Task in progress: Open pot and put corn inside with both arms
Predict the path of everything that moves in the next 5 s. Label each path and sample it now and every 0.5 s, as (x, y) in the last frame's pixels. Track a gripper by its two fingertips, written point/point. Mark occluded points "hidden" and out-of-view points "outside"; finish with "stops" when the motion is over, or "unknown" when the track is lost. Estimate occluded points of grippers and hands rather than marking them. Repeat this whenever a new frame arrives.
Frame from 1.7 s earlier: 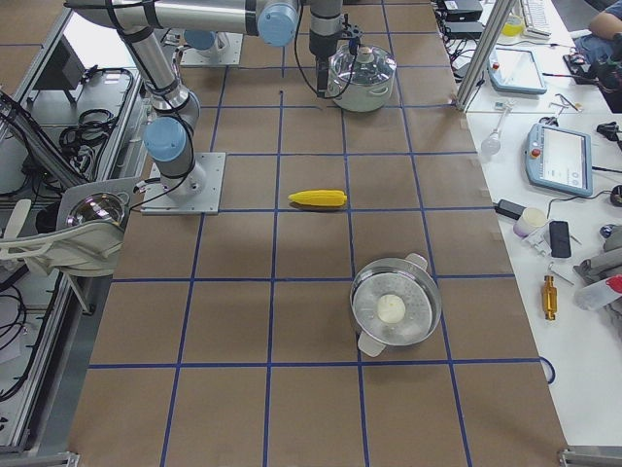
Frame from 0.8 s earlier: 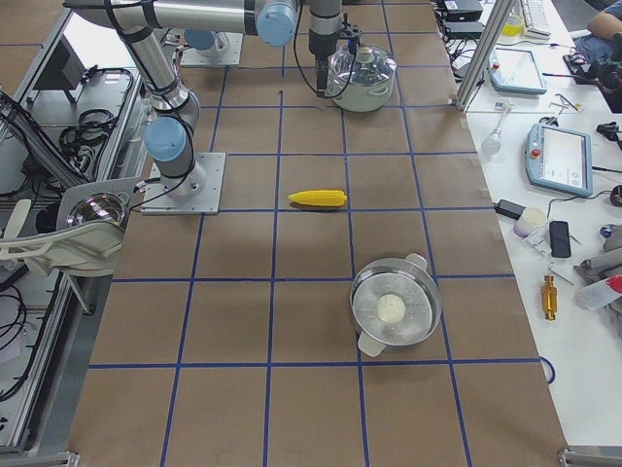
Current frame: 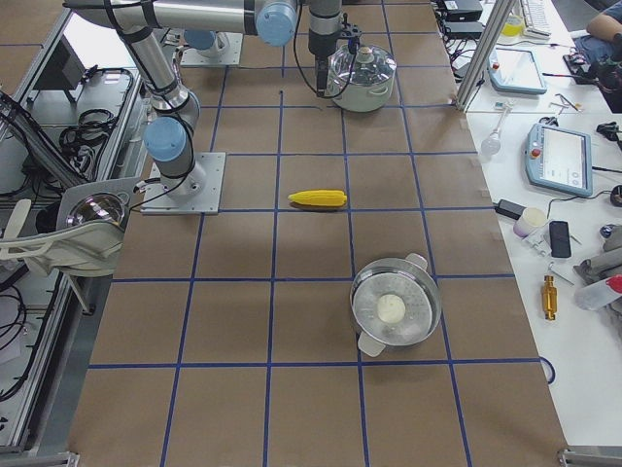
robot's left gripper: outside outside outside outside outside (361, 24)/(365, 36) (363, 44)/(366, 57) (363, 46)/(366, 60) (363, 48)/(366, 61) stops
robot's right gripper: (320, 77)/(320, 96) (320, 77)/(320, 96) (320, 77)/(321, 97) (320, 78)/(321, 97) (320, 78)/(321, 97) (322, 80)/(322, 99) (328, 102)/(325, 120) (332, 135)/(326, 155) (331, 160)/(328, 179) (330, 170)/(330, 190) (330, 182)/(328, 202)

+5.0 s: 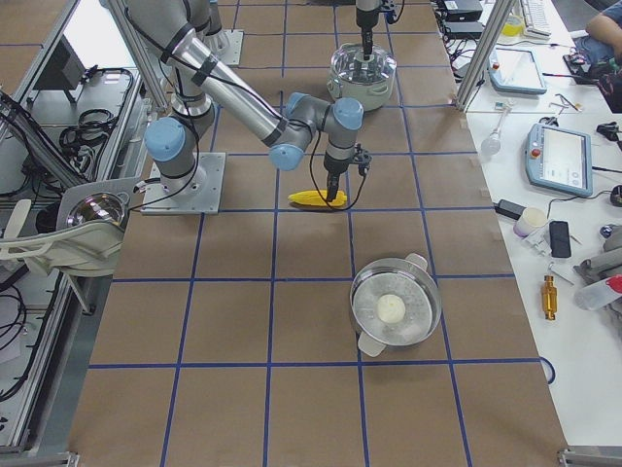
yellow corn cob: (318, 198) (318, 198) (319, 197) (332, 177) (346, 157) (357, 134) (359, 107) (362, 80) (364, 66) (366, 63) (368, 60)
glass pot lid: (363, 62) (365, 38) (366, 16) (358, 16) (350, 16) (344, 18) (342, 21) (340, 25) (339, 27) stops
robot's left gripper: (365, 52)/(367, 61) (370, 39)/(372, 46) (367, 3)/(370, 10) outside (351, 2)/(353, 8) (345, 11)/(346, 17) (343, 17)/(343, 22) (342, 18)/(342, 24) (341, 20)/(341, 26) (343, 13)/(343, 23) outside/(344, 10)
robot's right gripper: (330, 181)/(328, 202) (327, 187)/(324, 208) (326, 191)/(322, 209) (332, 195)/(330, 205) (352, 172)/(350, 181) (364, 133)/(362, 140) (366, 107)/(363, 113) (369, 81)/(366, 88) (368, 56)/(365, 63) (369, 50)/(367, 57) (372, 55)/(371, 62)

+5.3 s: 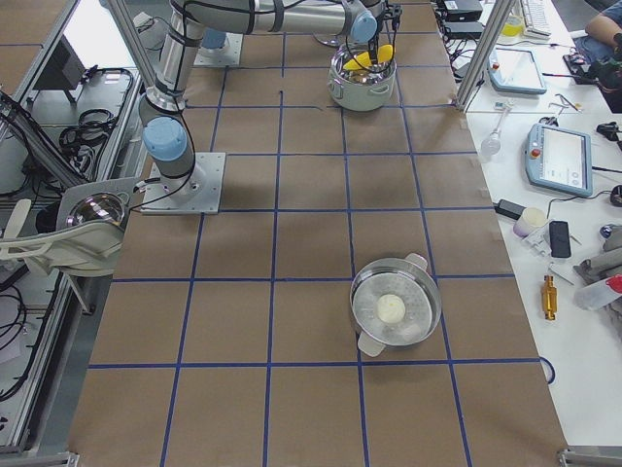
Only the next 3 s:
yellow corn cob: (369, 58) (364, 75) stops
robot's right gripper: (375, 57)/(374, 65) (376, 48)/(374, 65) (378, 47)/(377, 64) (390, 57)/(389, 75) (380, 68)/(376, 86) (359, 82)/(354, 99) (351, 81)/(346, 97)

